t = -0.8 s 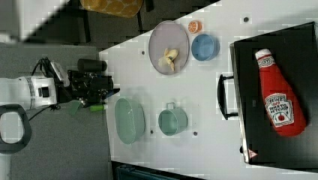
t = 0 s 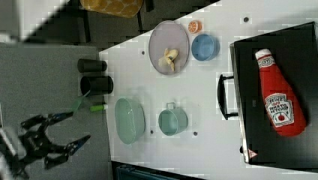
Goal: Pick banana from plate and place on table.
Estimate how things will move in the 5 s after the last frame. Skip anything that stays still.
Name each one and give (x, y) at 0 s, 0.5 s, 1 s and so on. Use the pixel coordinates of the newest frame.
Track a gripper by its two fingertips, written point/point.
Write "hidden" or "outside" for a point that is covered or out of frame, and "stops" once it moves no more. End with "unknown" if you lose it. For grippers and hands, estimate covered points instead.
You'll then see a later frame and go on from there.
yellow peeled plush banana: (169, 58) (169, 58) (169, 58) (169, 58) (168, 58) (167, 56) (166, 53) (157, 60) (142, 75) (127, 90) (153, 102)
black robot gripper: (74, 113)/(90, 136) (107, 86)/(120, 103) (132, 68)/(143, 82) (146, 63)/(156, 77) (159, 58)/(170, 72) (165, 53)/(175, 65) (165, 49)/(172, 57) (155, 56)/(162, 63) (140, 70)/(147, 78) (125, 84)/(132, 93) (151, 96)/(158, 105)

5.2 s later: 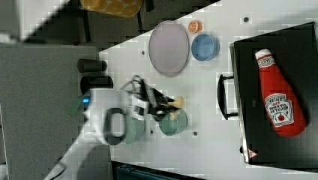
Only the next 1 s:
yellow peeled plush banana: (175, 106) (184, 105) (194, 104)
black robot gripper: (175, 100)/(181, 108) (173, 93)/(180, 107) (171, 86)/(179, 105)

